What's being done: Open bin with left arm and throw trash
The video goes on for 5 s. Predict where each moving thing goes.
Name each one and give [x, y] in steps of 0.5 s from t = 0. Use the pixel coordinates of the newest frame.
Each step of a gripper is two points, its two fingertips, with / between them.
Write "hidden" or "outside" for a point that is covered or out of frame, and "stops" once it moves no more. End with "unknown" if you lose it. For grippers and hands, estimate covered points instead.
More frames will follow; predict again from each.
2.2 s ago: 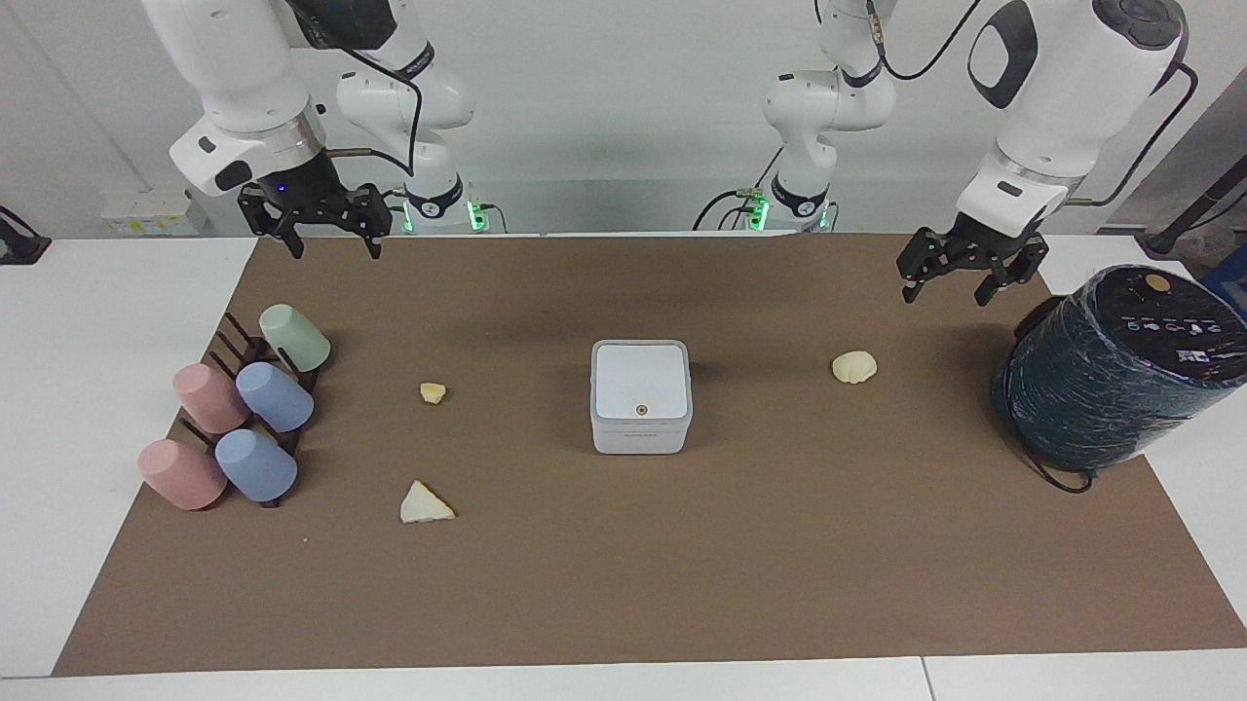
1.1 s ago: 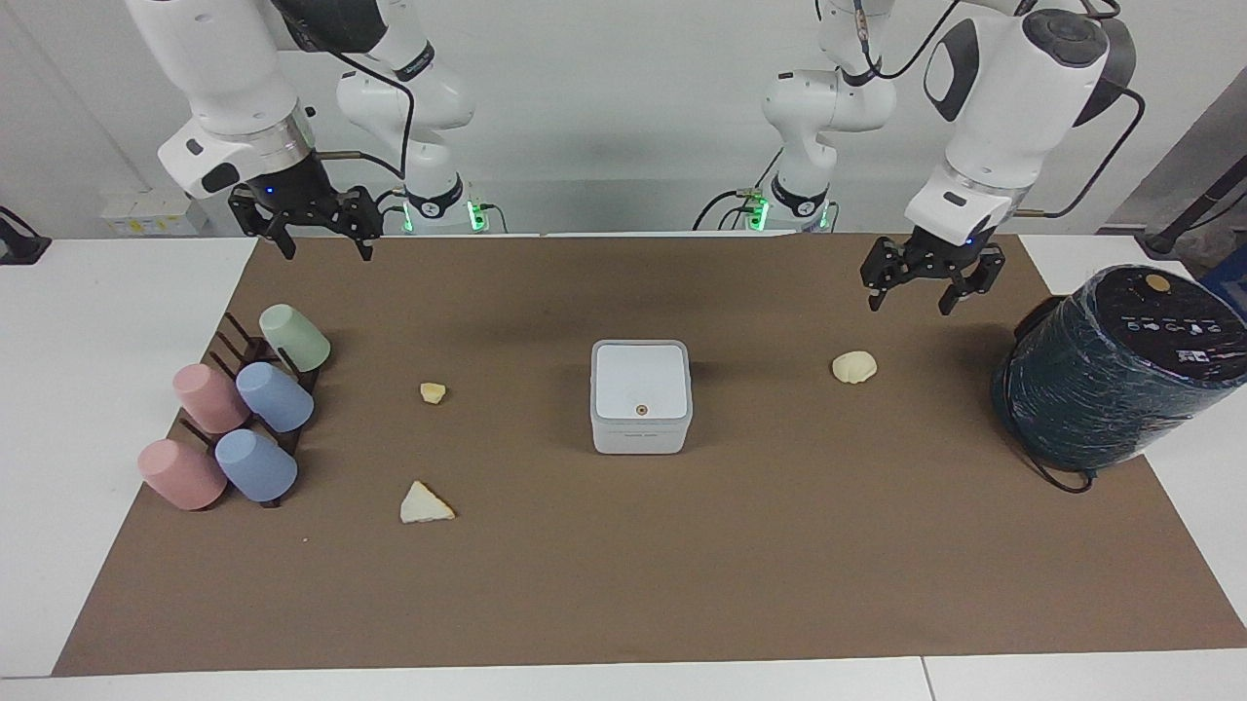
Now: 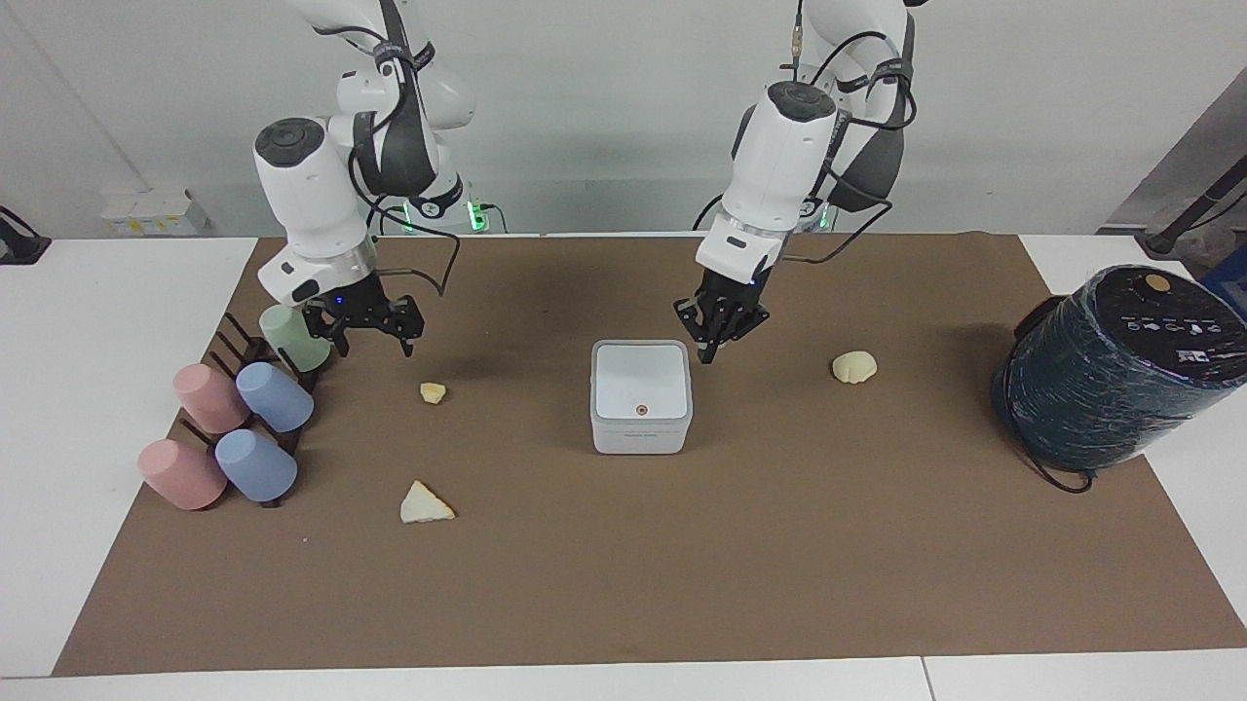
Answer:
small yellowish bread scrap: [433, 391] [433, 391] [439, 389] [446, 386] [472, 374] [548, 369] [662, 376] [675, 381] hidden hidden hidden
robot's left gripper: [686, 375]/[687, 375] [664, 380]/[665, 380] [647, 395]/[647, 395] [637, 405]/[638, 405] [649, 395]/[649, 395] [736, 398]/[737, 398] [825, 412]/[839, 411] [862, 398]/[911, 396] [854, 384]/[898, 382] [845, 385]/[882, 384] [841, 381]/[873, 380]
robot's right gripper: [370, 375]/[426, 374] [402, 393]/[455, 389] [426, 402]/[452, 398] [441, 389]/[446, 388] [492, 370]/[498, 370] [582, 366]/[586, 366] [669, 378]/[674, 379] [653, 376]/[686, 384] [644, 366]/[687, 378] [590, 385]/[640, 395] [498, 428]/[557, 425]

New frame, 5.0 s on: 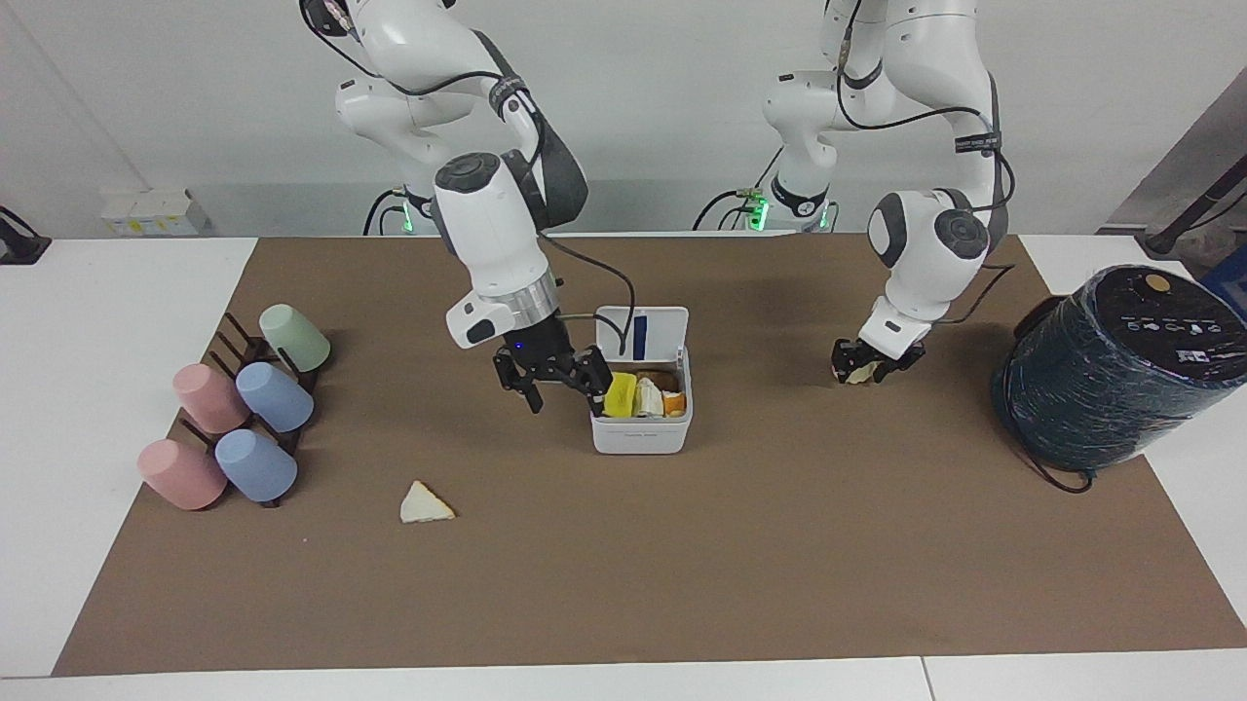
round pale bread piece: [853, 366] [853, 366] [851, 367] [829, 376] [752, 376] [698, 373] [657, 367] stops
triangular bread slice: [425, 504] [425, 504] [425, 504] [425, 504] [425, 504] [424, 505] [423, 506] [423, 506] [424, 507] [427, 510] [461, 475]
robot's left gripper: [841, 381]/[874, 380] [844, 379]/[865, 378] [852, 380]/[858, 380] [843, 391]/[849, 391] [756, 389]/[762, 389] [677, 385]/[683, 385] [661, 382]/[672, 381] [653, 381]/[690, 380] [741, 389]/[780, 386] [873, 375]/[915, 375] [925, 318]/[983, 318]
robot's right gripper: [510, 423]/[568, 422] [401, 465]/[460, 448] [383, 482]/[441, 461] [394, 492]/[432, 480] [400, 493]/[432, 483] [411, 492]/[423, 488] [415, 492]/[416, 492] [399, 494]/[436, 483] [412, 496]/[436, 489] [420, 494]/[423, 493] [468, 446]/[470, 445]

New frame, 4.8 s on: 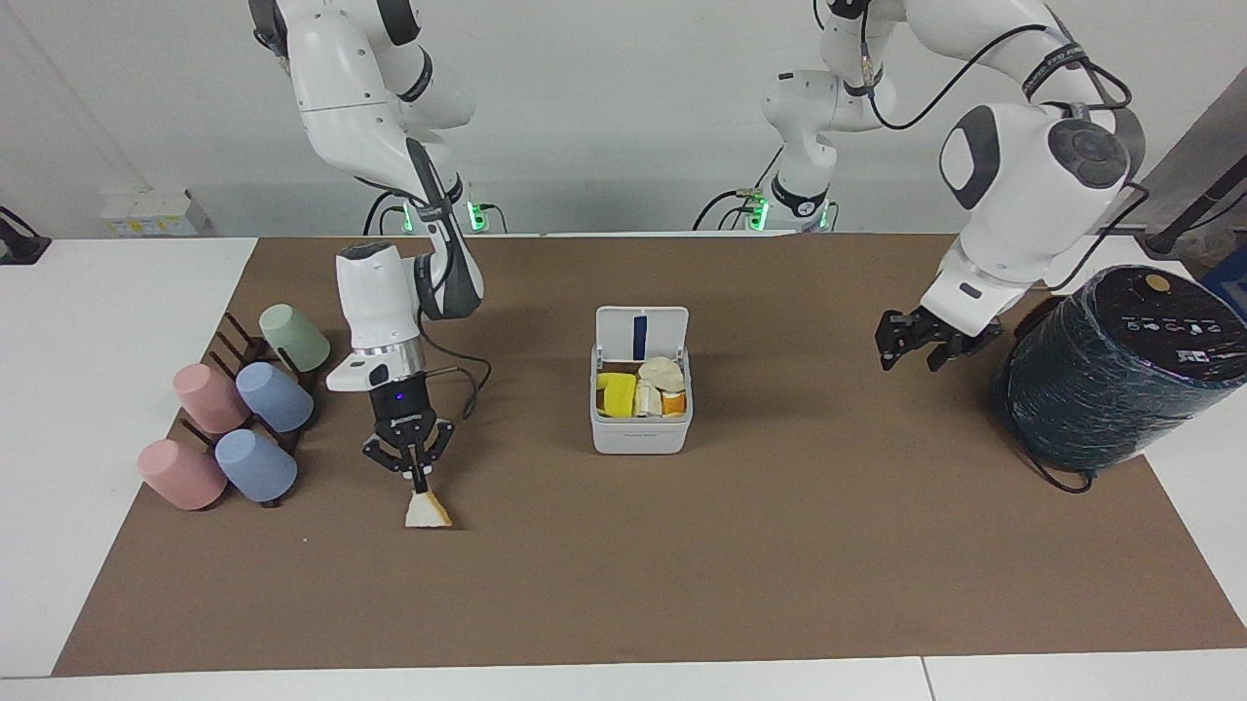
triangular bread slice: [427, 510] [512, 421] [568, 392] [628, 379] [647, 380] stops
robot's left gripper: [919, 337]/[970, 338] [920, 310]/[987, 311] stops
robot's right gripper: [442, 473]/[443, 472] [509, 404]/[511, 404] [566, 365]/[568, 365] [628, 354]/[630, 354] [645, 356]/[647, 356] [637, 358]/[646, 358] [616, 357]/[657, 358] [545, 365]/[600, 369] [415, 339]/[475, 346] [330, 303]/[393, 316] [312, 298]/[380, 309]

